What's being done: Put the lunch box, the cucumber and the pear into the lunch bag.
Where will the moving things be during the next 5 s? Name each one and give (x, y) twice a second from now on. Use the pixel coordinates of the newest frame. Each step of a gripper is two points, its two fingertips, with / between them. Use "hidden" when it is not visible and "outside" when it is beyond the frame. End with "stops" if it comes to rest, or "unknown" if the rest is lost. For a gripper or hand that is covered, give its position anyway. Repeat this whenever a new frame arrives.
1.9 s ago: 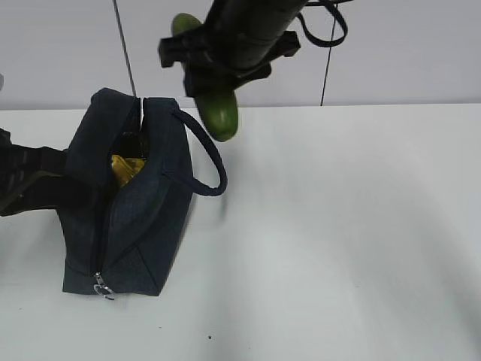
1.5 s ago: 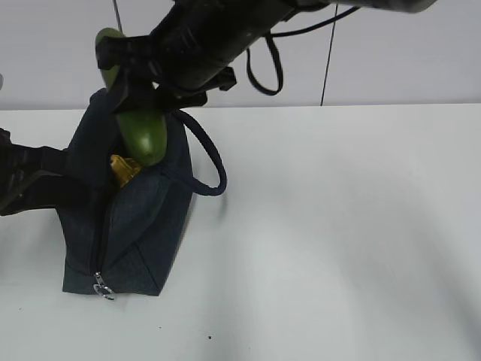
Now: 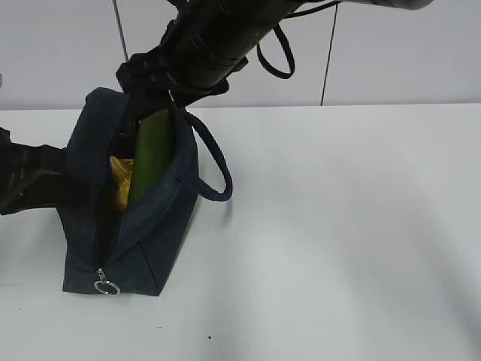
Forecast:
dark blue lunch bag: (128, 196) (128, 196) (129, 196) (148, 192) (176, 187) (211, 184) (226, 184) (224, 189) (223, 195) stops
green cucumber: (152, 156) (149, 158) (151, 160) (168, 161) (192, 161) (219, 156) (241, 158) (243, 159) (243, 163) stops
yellow pear: (125, 183) (125, 183) (125, 184) (142, 185) (167, 185) (201, 185) (218, 184) (220, 187) (225, 189) stops
pale green lunch box: hidden hidden (128, 220) (146, 218) (174, 217) (209, 215) (221, 216) (219, 220) (221, 223) hidden hidden
robot's left gripper: (84, 195)/(84, 195) (84, 195)/(84, 195) (84, 196)/(84, 196) (89, 192)/(89, 192) (134, 176)/(134, 176) (173, 192)/(173, 192) (181, 176)/(181, 176) (179, 188)/(181, 187) (170, 193)/(188, 189) (163, 197)/(181, 198) (162, 199)/(180, 200)
robot's right gripper: (145, 111)/(181, 103) (168, 132)/(200, 123) (180, 159)/(196, 154) (200, 148)/(200, 148) (256, 122)/(256, 121) (272, 115)/(272, 115) (292, 135)/(293, 134) (278, 143)/(297, 130) (260, 132)/(287, 116) (238, 97)/(258, 90) (275, 210)/(294, 195)

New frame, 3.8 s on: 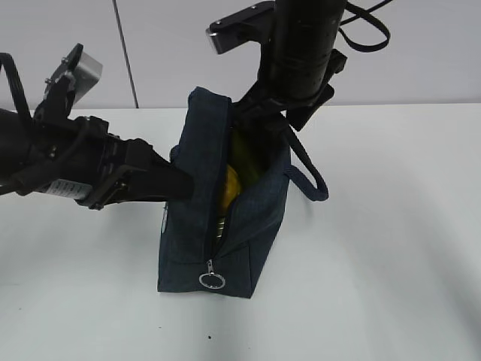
robot's left gripper: (172, 191)/(188, 187) (163, 194)/(181, 194) (162, 197)/(180, 199) (168, 206)/(185, 208) (177, 220)/(182, 221) (177, 212)/(177, 212) stops
robot's right gripper: (266, 143)/(292, 126) (246, 102)/(269, 92) (265, 151)/(285, 140) (264, 283)/(280, 264) (239, 357)/(251, 343) outside/(253, 348) (227, 356)/(240, 347) outside (244, 282)/(254, 285) (290, 241)/(299, 230) (314, 200)/(323, 188)

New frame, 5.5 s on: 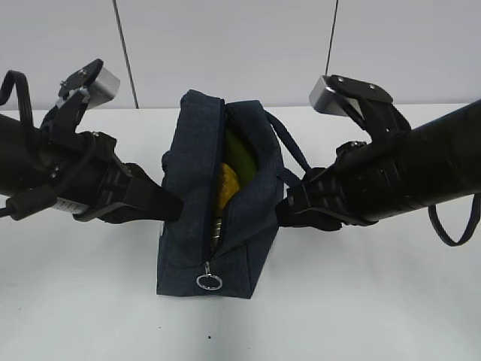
robot's left gripper: (177, 211)/(177, 211) (177, 211)/(177, 211) (181, 206)/(181, 206) (184, 204)/(184, 204) (184, 204)/(184, 204) (185, 204)/(185, 204) (188, 199)/(189, 199) (190, 198)/(190, 198) (189, 200)/(190, 200) (189, 199)/(189, 199) (189, 207)/(189, 207)
robot's right gripper: (278, 217)/(292, 215) (253, 268)/(263, 262) (258, 292)/(266, 280) (236, 313)/(243, 292) (232, 297)/(239, 276) (220, 300)/(226, 280) (215, 296)/(220, 278) (210, 294)/(211, 293) (210, 287)/(210, 287) (223, 273)/(223, 272) (229, 232)/(229, 231)

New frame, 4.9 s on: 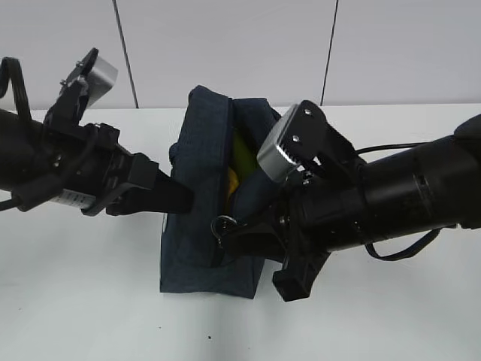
dark blue lunch bag: (224, 193) (222, 195) (220, 197) (218, 199) (217, 201) (216, 204) (216, 206) (217, 208) (217, 209) stops
robot's left gripper: (189, 204)/(189, 204) (189, 220)/(192, 220) (180, 226)/(193, 227) (191, 217)/(195, 217) (192, 221)/(193, 220) (187, 233)/(187, 234) (187, 237)/(187, 237) (186, 242)/(186, 242) (184, 247)/(184, 247) (169, 203)/(182, 204) (142, 129)/(157, 120)
robot's right gripper: (227, 239)/(228, 239) (230, 195)/(230, 194) (225, 180)/(225, 180) (217, 160)/(217, 159) (219, 120)/(219, 119) (220, 103)/(220, 102) (225, 95)/(226, 94) (216, 87)/(216, 87) (227, 88)/(227, 88) (222, 90)/(222, 90) (220, 90)/(220, 90)

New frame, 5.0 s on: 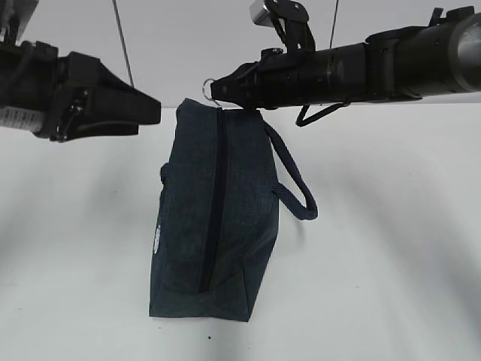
dark blue lunch bag: (215, 211) (215, 211) (214, 211) (211, 211) (211, 212) (211, 213) (211, 219) (205, 221) (187, 200) (192, 200) (196, 200)
robot's left gripper: (142, 123)/(157, 113) (164, 102)/(179, 92) (181, 126)/(197, 117) (188, 127)/(190, 126) (193, 132)/(195, 131) (194, 132)/(196, 131) (196, 136)/(198, 135) (193, 128)/(195, 127) (196, 103)/(198, 102) (199, 98)/(200, 97) (203, 104)/(204, 103)
robot's right gripper: (219, 90)/(220, 90) (219, 90)/(219, 90) (219, 90)/(219, 90) (219, 91)/(219, 90) (231, 85)/(231, 85) (229, 90)/(230, 90) (234, 110)/(234, 110) (236, 113)/(236, 113) (237, 113)/(238, 113) (241, 118)/(241, 118) (251, 127)/(251, 127)

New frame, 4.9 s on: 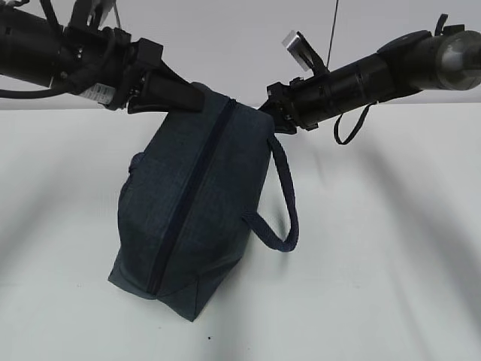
dark blue lunch bag: (192, 201) (207, 198) (203, 199) (200, 200) stops
robot's left gripper: (200, 102)/(201, 101) (209, 105)/(211, 104) (204, 114)/(208, 111) (174, 108)/(189, 97) (119, 61)/(137, 62) (29, 63)/(55, 69) outside outside stops
robot's right gripper: (250, 128)/(250, 128) (251, 123)/(259, 126) (268, 111)/(282, 110) (297, 84)/(312, 83) (345, 83)/(364, 80) (375, 30)/(398, 28) outside outside stops

